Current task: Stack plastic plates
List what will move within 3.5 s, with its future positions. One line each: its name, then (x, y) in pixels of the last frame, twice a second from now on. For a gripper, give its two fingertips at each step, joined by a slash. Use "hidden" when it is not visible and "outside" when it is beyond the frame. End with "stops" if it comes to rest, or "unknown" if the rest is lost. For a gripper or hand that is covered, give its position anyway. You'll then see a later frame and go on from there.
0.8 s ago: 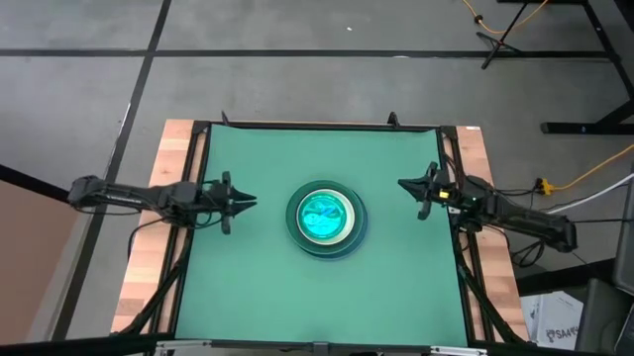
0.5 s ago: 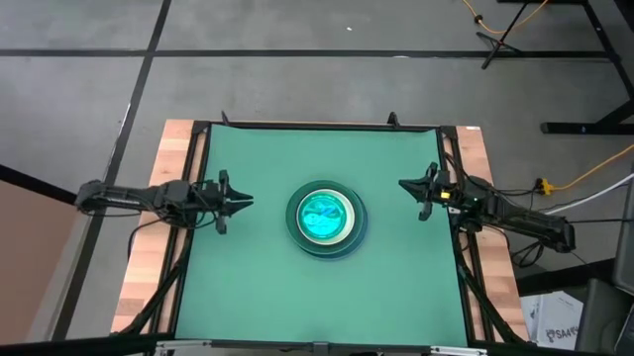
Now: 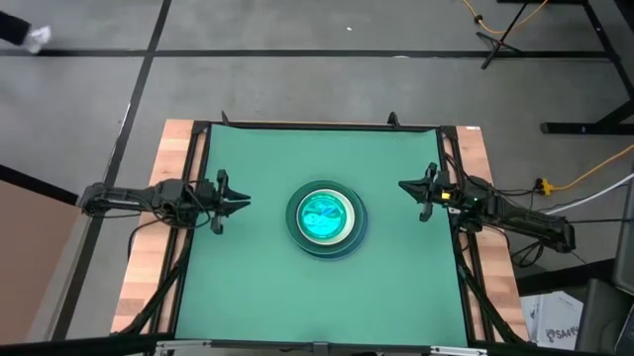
robot's right gripper: (399, 184)/(399, 184) (399, 184)/(399, 184) (399, 184)/(399, 184) (398, 185)/(398, 185) (394, 197)/(394, 197) stops

